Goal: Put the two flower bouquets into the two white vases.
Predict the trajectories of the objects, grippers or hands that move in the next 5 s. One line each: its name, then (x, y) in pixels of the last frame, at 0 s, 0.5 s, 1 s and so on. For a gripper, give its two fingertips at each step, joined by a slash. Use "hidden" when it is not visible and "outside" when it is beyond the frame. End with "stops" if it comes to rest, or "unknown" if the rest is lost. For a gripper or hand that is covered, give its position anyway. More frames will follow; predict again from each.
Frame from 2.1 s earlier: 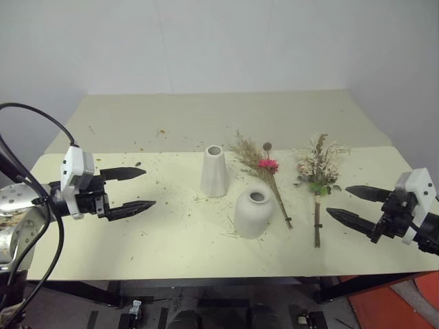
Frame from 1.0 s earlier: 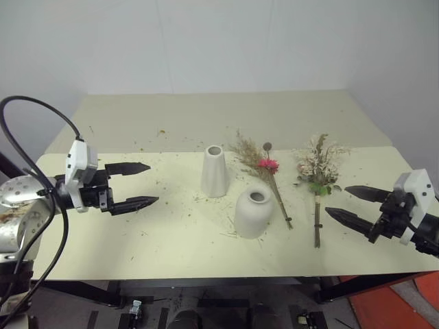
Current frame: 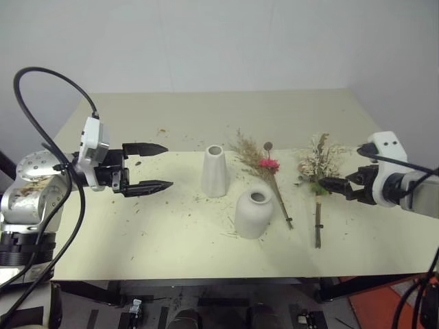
cream bouquet with pink roses: (318, 175) (318, 175) (315, 172) (316, 153) (329, 95) (288, 45) (232, 36) (199, 41) (195, 48) (196, 53) (195, 54)
dried bouquet with magenta flower: (262, 168) (262, 168) (260, 168) (259, 167) (259, 167) (259, 167) (257, 167) (255, 166) (252, 165) stops
left gripper: (169, 149)/(174, 183) (178, 148)/(182, 182) (181, 149)/(183, 183) (180, 150)/(181, 185) (182, 152)/(184, 185) (178, 147)/(185, 176) (172, 144)/(183, 171) (168, 144)/(180, 171) (163, 141)/(176, 169) (157, 141)/(171, 169) (157, 142)/(171, 169)
right gripper: (345, 177)/(318, 182) (332, 194)/(308, 195) (321, 195)/(309, 196) (320, 180)/(314, 181) (319, 134)/(313, 136) (274, 82)/(269, 83) (223, 66)/(217, 68) (192, 72)/(187, 73) (190, 83)/(184, 84) (190, 91)/(185, 93) (189, 91)/(183, 93)

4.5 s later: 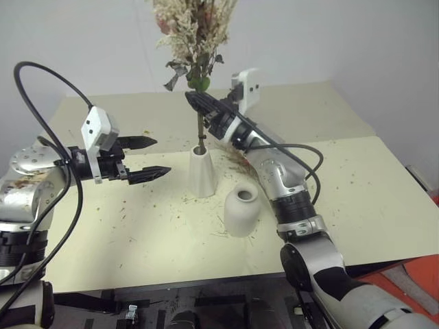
cream bouquet with pink roses: (196, 53) (195, 54) (193, 55) (192, 55) (191, 54) (199, 44) (192, 44) (187, 50) (193, 43) (193, 53) (192, 64)
left gripper: (157, 141)/(171, 169) (157, 142)/(171, 169) (157, 143)/(171, 170) (157, 143)/(171, 170) (155, 143)/(169, 171) (154, 144)/(168, 172) (153, 146)/(168, 173) (152, 148)/(167, 175) stops
right gripper: (190, 91)/(185, 93) (189, 91)/(183, 93) (188, 91)/(182, 93) (187, 92)/(181, 94) (187, 90)/(181, 92) (191, 76)/(186, 78) (184, 75)/(179, 77) (181, 84)/(175, 86) (183, 77)/(178, 79) (185, 89)/(179, 91) (186, 102)/(181, 104)

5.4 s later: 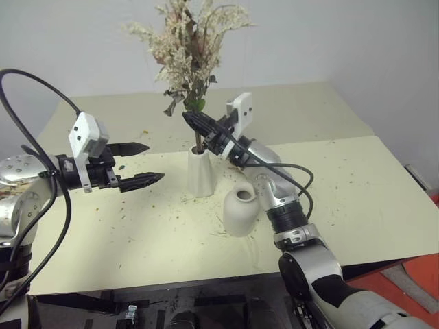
cream bouquet with pink roses: (191, 72) (182, 76) (185, 92) (186, 95) stops
dried bouquet with magenta flower: (250, 165) (250, 165) (250, 165) (251, 165) (253, 165) (254, 165) (262, 154) (296, 90) (314, 45) (284, 64) (263, 83)
left gripper: (150, 147)/(165, 174) (150, 148)/(165, 175) (152, 147)/(167, 174) (163, 148)/(173, 177) (173, 150)/(178, 182) (178, 154)/(180, 188) (172, 152)/(175, 187) (176, 152)/(178, 186) (182, 161)/(179, 194) (181, 161)/(178, 194) (179, 160)/(177, 192)
right gripper: (188, 112)/(182, 113) (195, 110)/(174, 122) (218, 128)/(198, 145) (243, 141)/(225, 158) (263, 160)/(244, 173) (271, 177)/(250, 184) (269, 163)/(264, 166) (297, 111)/(292, 112) (293, 53)/(287, 55) (268, 88)/(262, 90) (255, 120)/(250, 121)

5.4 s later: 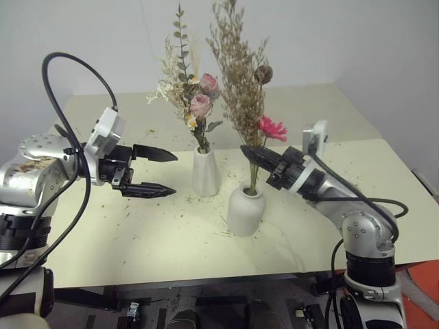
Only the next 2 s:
dried bouquet with magenta flower: (247, 98) (243, 111) (241, 119) (244, 120) (246, 120)
left gripper: (178, 159)/(176, 191) (177, 159)/(177, 191) (177, 159)/(177, 191) (157, 167)/(163, 195) (143, 171)/(151, 197)
right gripper: (245, 145)/(240, 147) (257, 155)/(248, 164) (273, 161)/(259, 179) (322, 174)/(307, 193) (342, 177)/(324, 195)

